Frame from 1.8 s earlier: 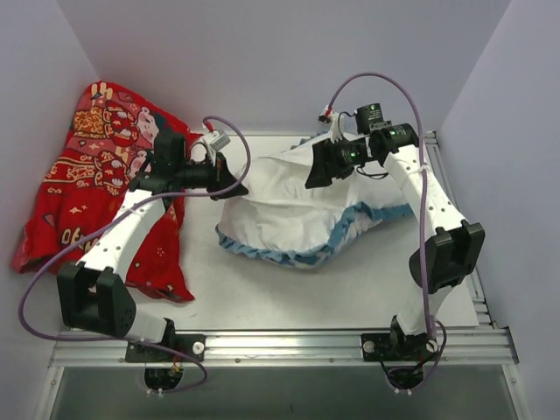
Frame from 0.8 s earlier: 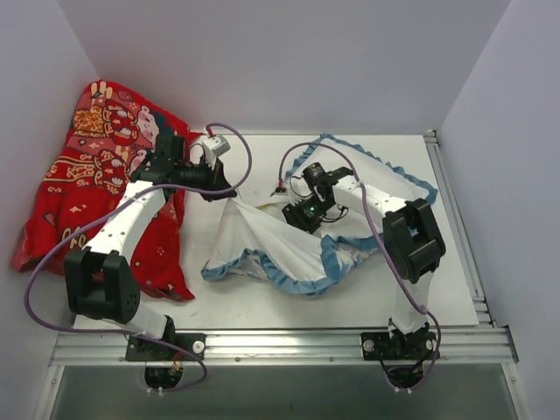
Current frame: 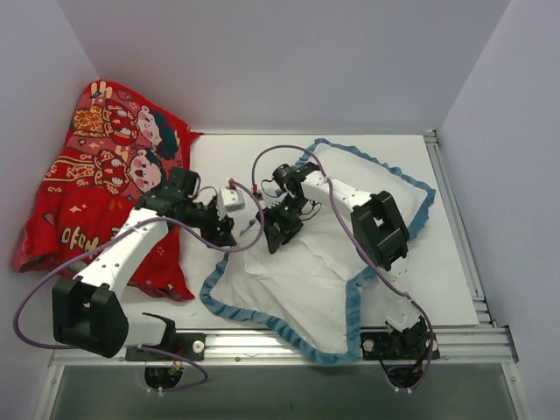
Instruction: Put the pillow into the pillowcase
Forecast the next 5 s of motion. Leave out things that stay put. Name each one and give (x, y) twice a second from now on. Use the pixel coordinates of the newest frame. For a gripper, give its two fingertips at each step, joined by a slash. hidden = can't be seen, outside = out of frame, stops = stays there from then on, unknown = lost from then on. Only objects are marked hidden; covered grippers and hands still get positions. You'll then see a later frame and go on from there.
blue and white ruffled pillowcase: (319, 247) (322, 249) (324, 248) (327, 242) (320, 235) (317, 236) (320, 238) (321, 239) (322, 237) (320, 235) (315, 238)
robot's left gripper: (233, 229)/(236, 243) (227, 227)/(234, 245) (244, 240)/(244, 241) (247, 203)/(247, 203) (258, 169)/(258, 171) (237, 185)/(244, 204) (231, 180)/(243, 184) (242, 194)/(242, 194) (268, 165)/(268, 165) (275, 148)/(275, 148) (268, 215)/(271, 218)
robot's right gripper: (272, 251)/(283, 244) (279, 251)/(287, 244) (281, 253)/(289, 246) (287, 256)/(293, 248) (297, 218)/(306, 209) (291, 211)/(300, 206) (297, 257)/(303, 254) (295, 252)/(305, 247) (281, 165)/(289, 165) (261, 213)/(269, 215) (335, 171)/(346, 175)

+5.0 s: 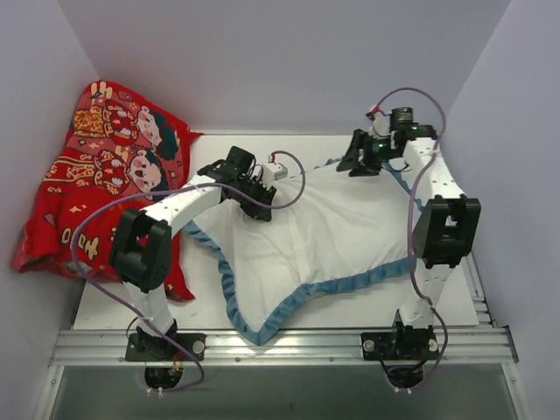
blue and white ruffled pillowcase: (315, 238) (315, 241) (315, 241) (322, 242) (328, 244) (327, 243) stops
robot's left gripper: (268, 215)/(271, 218) (232, 164)/(247, 174) (228, 197)/(237, 200) (282, 192)/(282, 192) (280, 205)/(280, 205) (246, 180)/(259, 186) (202, 189)/(219, 190) (199, 200)/(219, 203) (198, 201)/(218, 203) (197, 205)/(217, 207) (218, 200)/(220, 200)
robot's right gripper: (335, 171)/(347, 175) (342, 232)/(355, 228) (317, 209)/(329, 205) (311, 252)/(319, 249) (322, 234)/(337, 234) (350, 236)/(366, 227) (405, 170)/(431, 170) (408, 169)/(434, 175) (390, 179)/(408, 177) (403, 182)/(406, 182) (404, 175)/(406, 175)

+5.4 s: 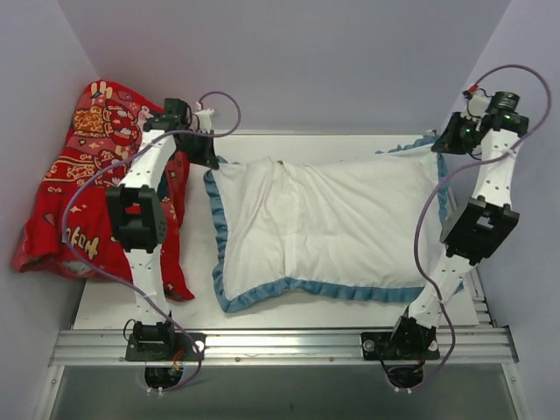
blue and white ruffled pillowcase: (327, 228) (326, 189) (334, 156) (335, 171) (338, 134) (321, 133) (282, 213) (285, 213) (302, 208) (326, 202) (326, 202)
white pillow with yellow edge: hidden (322, 192) (327, 161) (329, 175) (333, 138) (331, 112) hidden hidden hidden hidden hidden
robot's left gripper: (217, 167)/(217, 167) (182, 115)/(182, 115) (169, 88)/(169, 88) (139, 67)/(139, 67) (189, 67)/(189, 67) (163, 137)/(171, 144) (164, 230)/(186, 252) (195, 200)/(215, 212) (233, 192)/(251, 203) (203, 162)/(227, 169) (200, 214)/(224, 224)
robot's right gripper: (433, 149)/(436, 150) (475, 142)/(477, 143) (516, 116)/(518, 118) (531, 114)/(534, 115) (488, 93)/(490, 96) (456, 177)/(462, 177) (437, 243)/(469, 231) (341, 204)/(364, 193) (381, 213)/(408, 211) (392, 195)/(422, 192) (372, 250)/(401, 250)

